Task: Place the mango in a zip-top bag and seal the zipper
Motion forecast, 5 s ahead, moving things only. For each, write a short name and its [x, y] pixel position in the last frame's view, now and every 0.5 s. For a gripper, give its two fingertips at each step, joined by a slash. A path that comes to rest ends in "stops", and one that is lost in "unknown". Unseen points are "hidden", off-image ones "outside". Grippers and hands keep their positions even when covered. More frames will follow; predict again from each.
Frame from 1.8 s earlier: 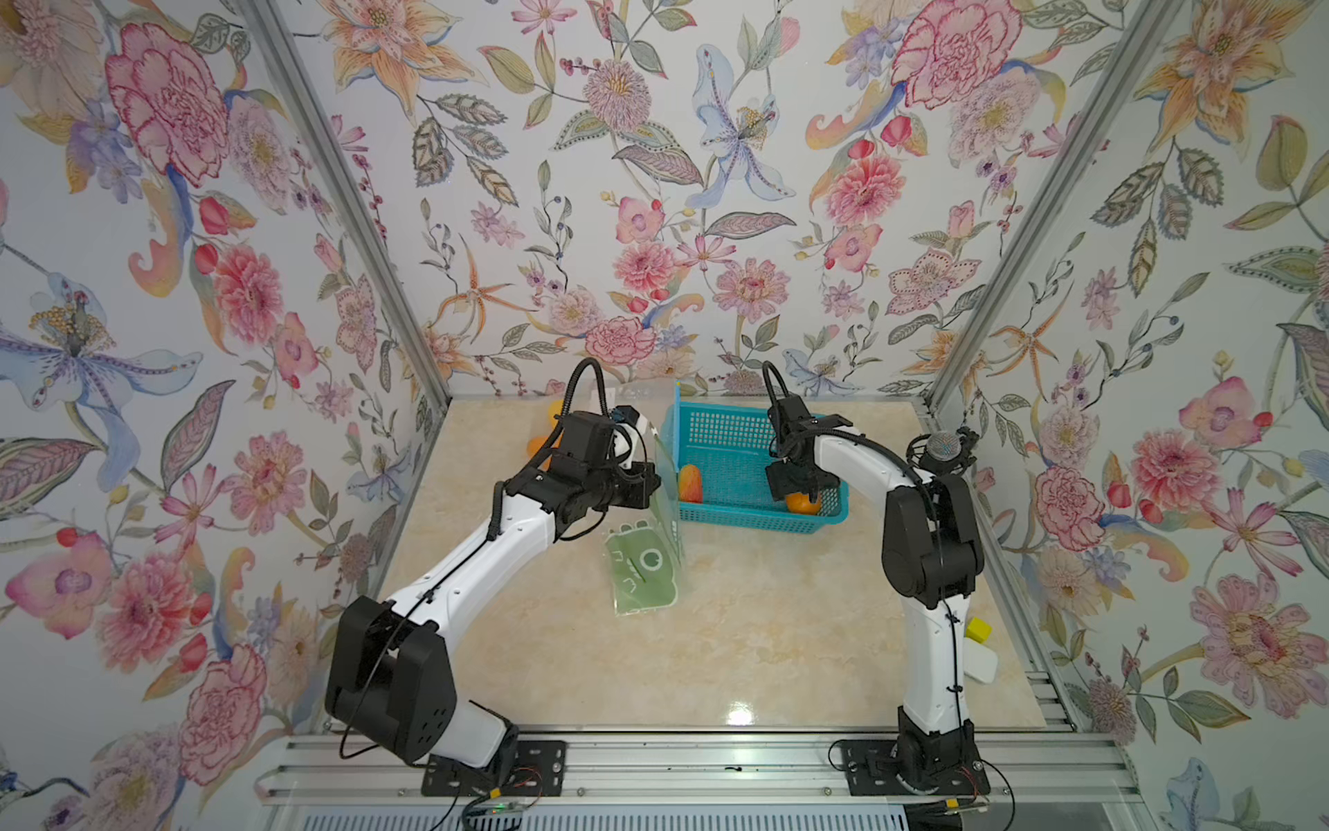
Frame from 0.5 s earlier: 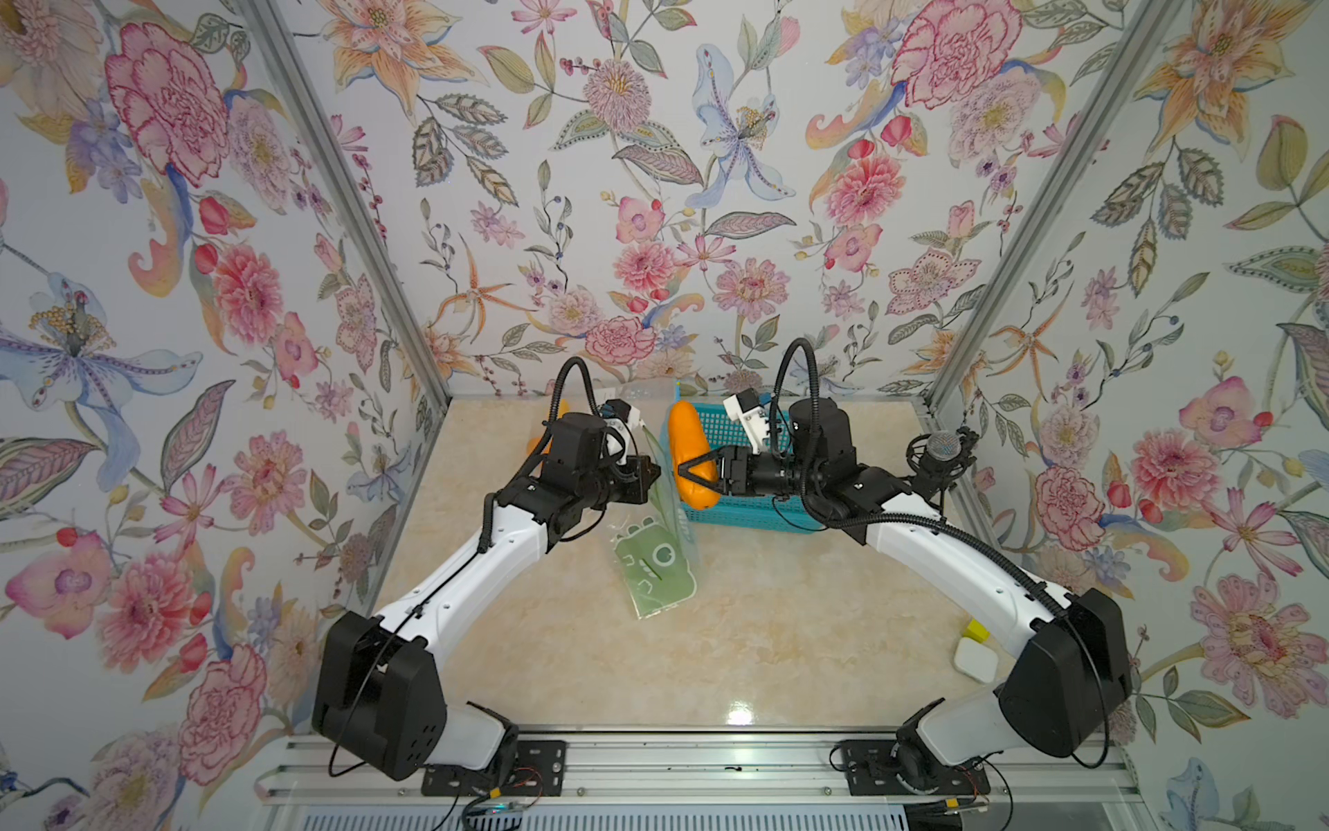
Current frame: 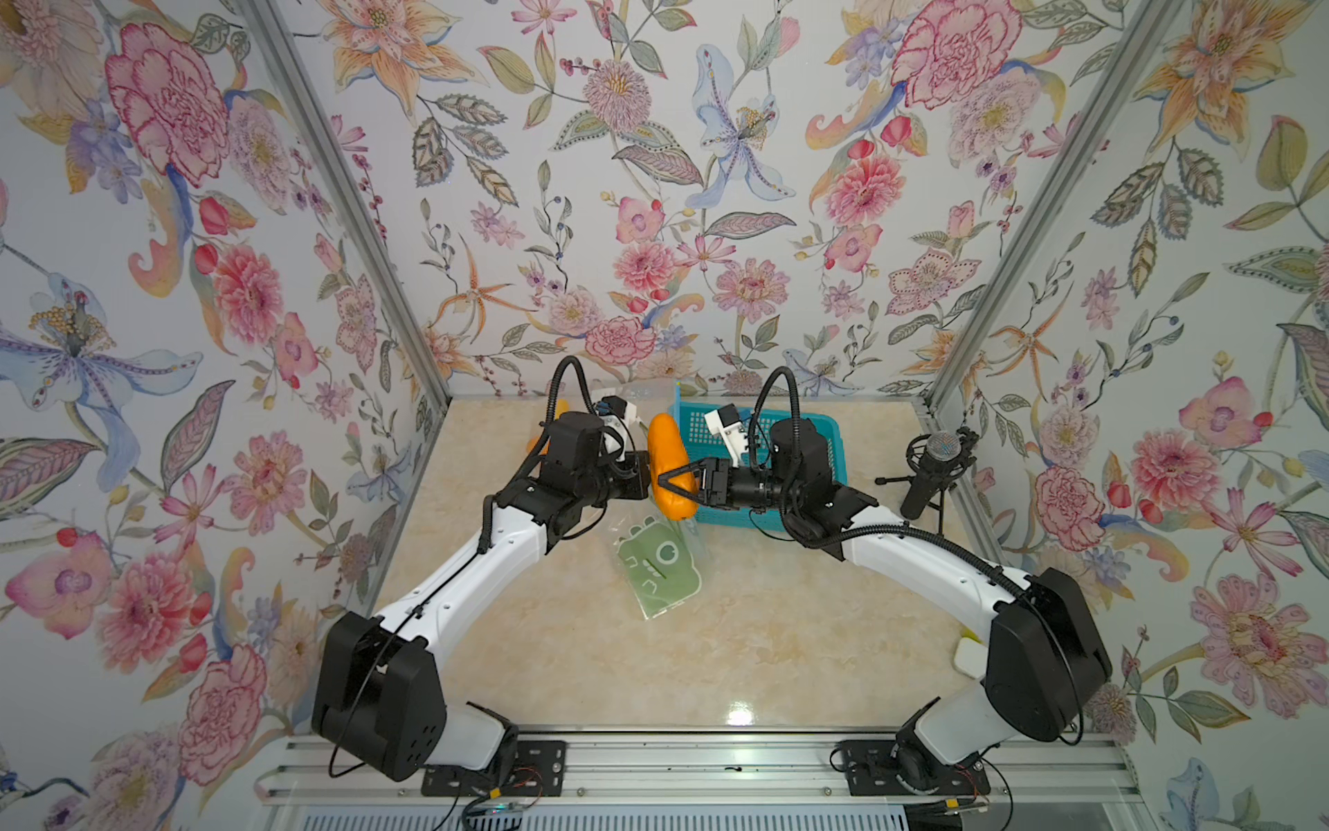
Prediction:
orange mango: [671, 465] [691, 480] [699, 520] [699, 535] [706, 526] [707, 518] [695, 503] [655, 489] [588, 513] stops
clear zip-top bag with green print: [656, 538] [644, 515] [633, 518] [630, 512] [634, 504] [638, 498] [636, 492] [619, 482] [608, 480] stops
robot's left gripper: [660, 465]/[660, 465] [658, 451]/[658, 451] [679, 456]/[679, 456] [685, 457]/[685, 457] [679, 461]/[679, 461] [687, 474]/[687, 474] [700, 477]/[700, 477] [645, 442]/[645, 442] [624, 445]/[624, 445] stops
robot's right gripper: [662, 479]/[672, 483] [681, 491]/[701, 492] [703, 533]/[714, 538] [688, 549]/[697, 559] [700, 532]/[709, 544] [695, 511]/[704, 524] [687, 490]/[699, 502] [681, 480]/[706, 491] [713, 453]/[742, 457] [691, 492]/[721, 493] [687, 496]/[701, 497]

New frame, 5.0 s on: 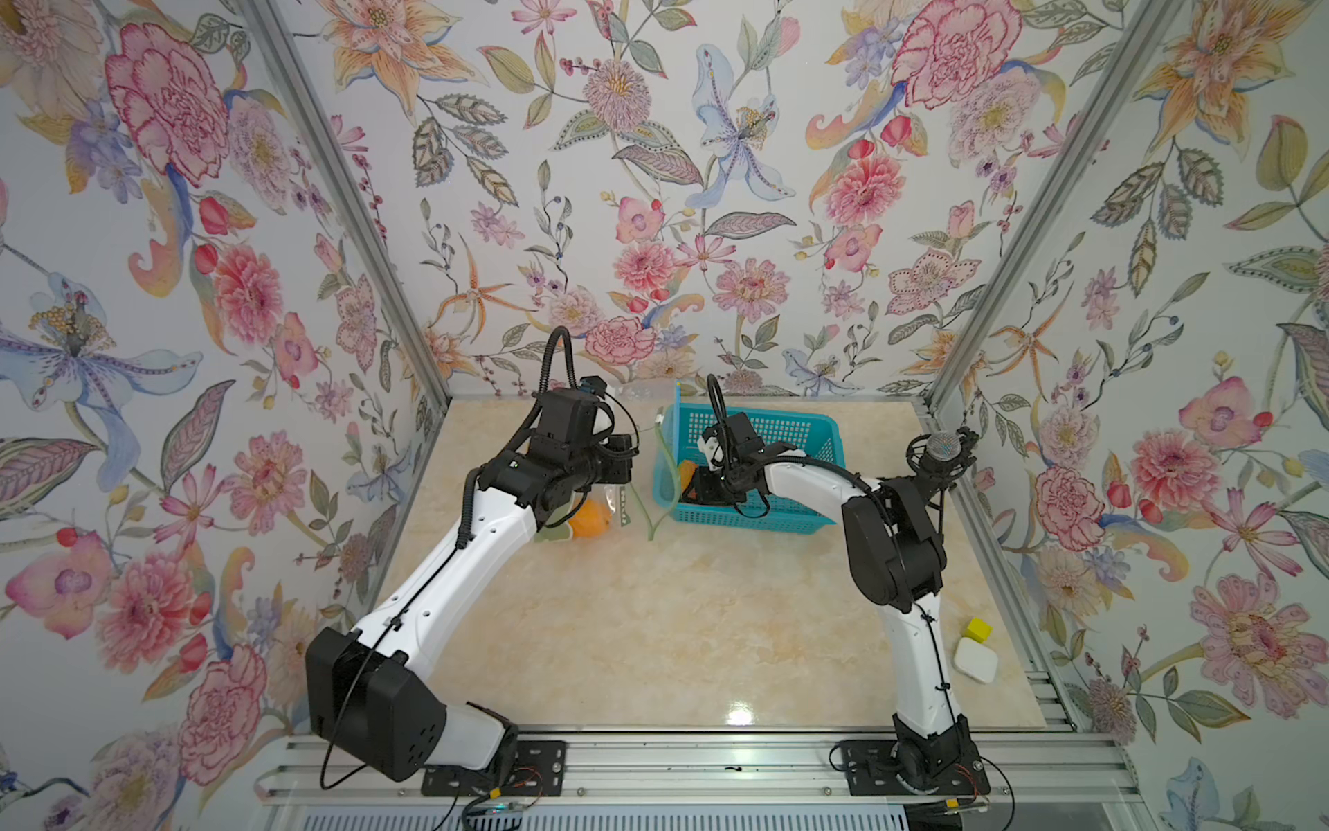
orange mango: [586, 515] [586, 515] [587, 513] [588, 515] [591, 514] [596, 512] [620, 514] [710, 529] [745, 556] [726, 567] [722, 566]
red-orange mango: [687, 480] [721, 449] [663, 476] [627, 497] [617, 501] [619, 495] [629, 494] [680, 525] [718, 550] [693, 563] [689, 561]
clear zip-top bag with green print: [608, 482] [608, 482] [608, 482] [610, 482] [612, 481] [614, 479] [631, 480] [697, 496] [732, 521] [718, 533] [715, 531]
robot's left gripper: [626, 451]/[626, 451] [626, 448]/[626, 448] [631, 447]/[631, 447] [636, 453]/[636, 453] [636, 449]/[636, 449] [638, 440]/[638, 440] [635, 437]/[638, 436] [560, 403]/[600, 397] [605, 462]/[643, 486] [654, 427]/[673, 478] [651, 460]/[660, 506]
robot's right gripper: [687, 496]/[701, 497] [716, 464]/[729, 464] [658, 496]/[670, 494] [634, 479]/[664, 475] [649, 522]/[681, 519] [629, 521]/[658, 521] [657, 493]/[658, 493] [730, 475]/[731, 473] [754, 499]/[755, 498] stops

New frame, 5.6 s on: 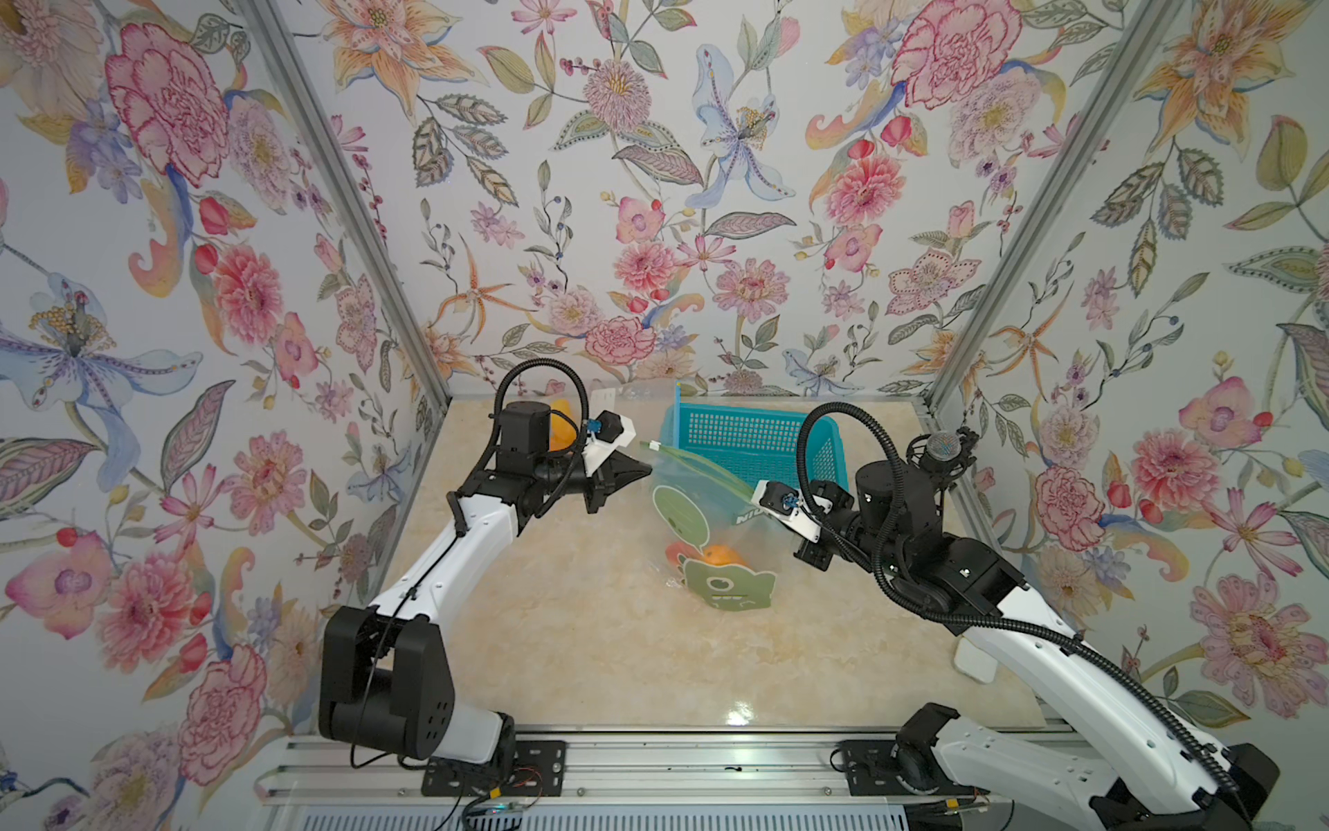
orange mango: [718, 561] [709, 552] [708, 548] [705, 545] [701, 543] [698, 549] [698, 551] [700, 555] [700, 555] [700, 555] [679, 538]
red-orange mango: [687, 557] [680, 540] [678, 531] [674, 527] [670, 526] [668, 531] [666, 535] [663, 539] [661, 540] [660, 540] [642, 528]
clear zip-top bag with green print: [712, 528] [714, 521] [718, 519] [717, 518] [713, 518] [709, 519] [711, 520] [716, 521] [716, 521] [716, 521] [696, 505]
robot's left gripper: [650, 470]/[650, 470] [649, 463]/[649, 463] [658, 455]/[658, 455] [657, 453]/[657, 453] [654, 448]/[654, 448] [640, 433]/[657, 457] [649, 418]/[656, 440] [652, 436]/[657, 454] [654, 440]/[657, 451] [656, 447]/[656, 447] [640, 429]/[640, 429]
robot's right gripper: [766, 508]/[766, 505] [745, 466]/[766, 422] [670, 450]/[684, 422] [655, 440]/[661, 431] [666, 439]/[667, 436] [670, 442]/[671, 440] [668, 446]/[669, 443] [665, 449]/[666, 446] [662, 453]/[663, 450] [663, 451]/[664, 448] [678, 446]/[679, 443]

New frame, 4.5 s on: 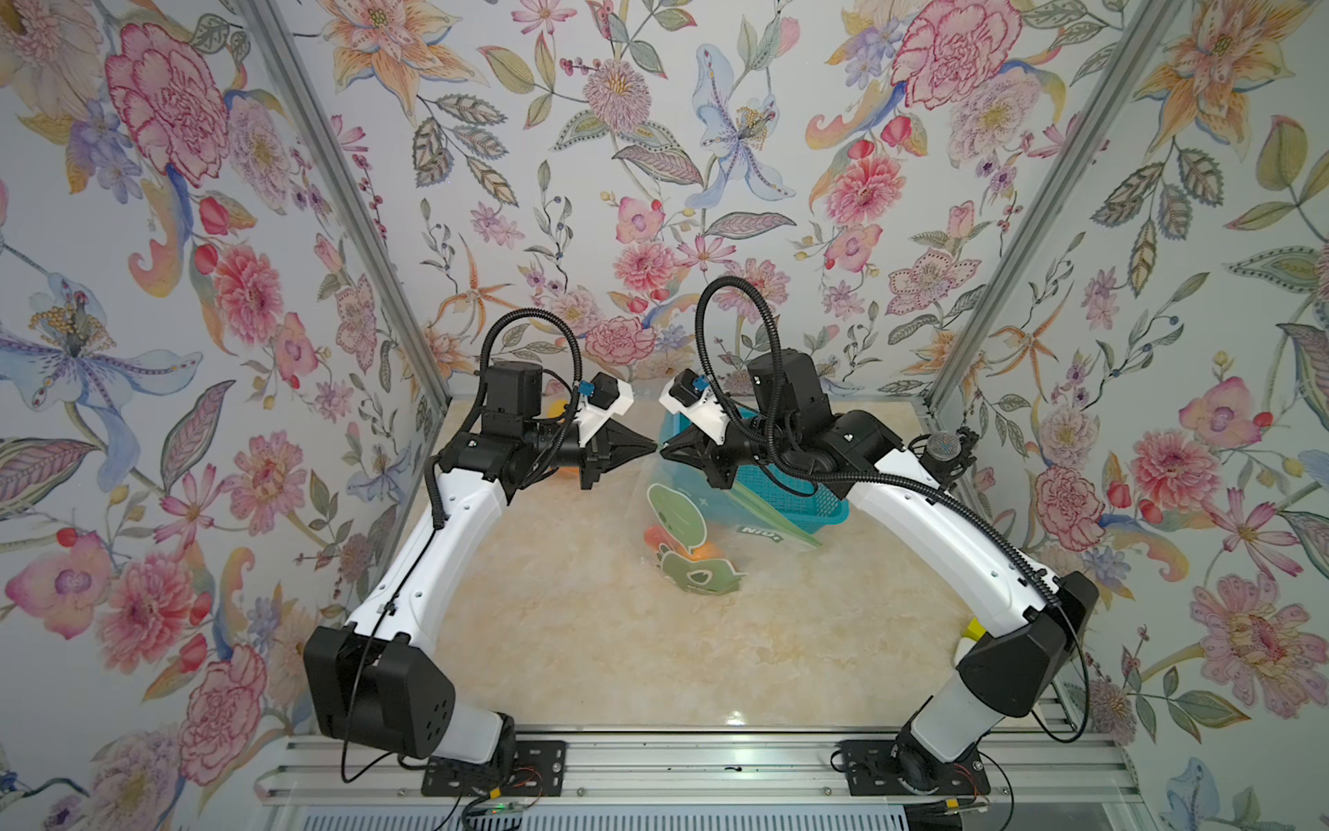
orange mango: [700, 555] [679, 538] [678, 522] [643, 519] [595, 526] [584, 537] stops
red-orange mango: [660, 540] [642, 528] [642, 520] [607, 516] [560, 528] [547, 548] stops
clear zip-top bag with green print: [716, 521] [696, 505] [675, 491] [639, 487] [591, 495] stops
robot's left gripper: [656, 447]/[656, 447] [640, 429]/[640, 429] [594, 411]/[594, 411] [568, 407]/[568, 407] [489, 427]/[489, 427] [512, 438]/[512, 438] [513, 432]/[529, 428] [459, 456]/[516, 440] [432, 548]/[488, 522] [448, 533]/[502, 516] [461, 516]/[515, 508]
robot's right gripper: [663, 451]/[664, 448] [678, 446]/[679, 443] [750, 456]/[752, 454] [733, 463]/[735, 461] [656, 470]/[657, 468] [657, 444]/[659, 442] [654, 425]/[675, 416] [711, 452]/[744, 441] [844, 518]/[903, 522] [893, 527]/[950, 544] [868, 515]/[921, 526]

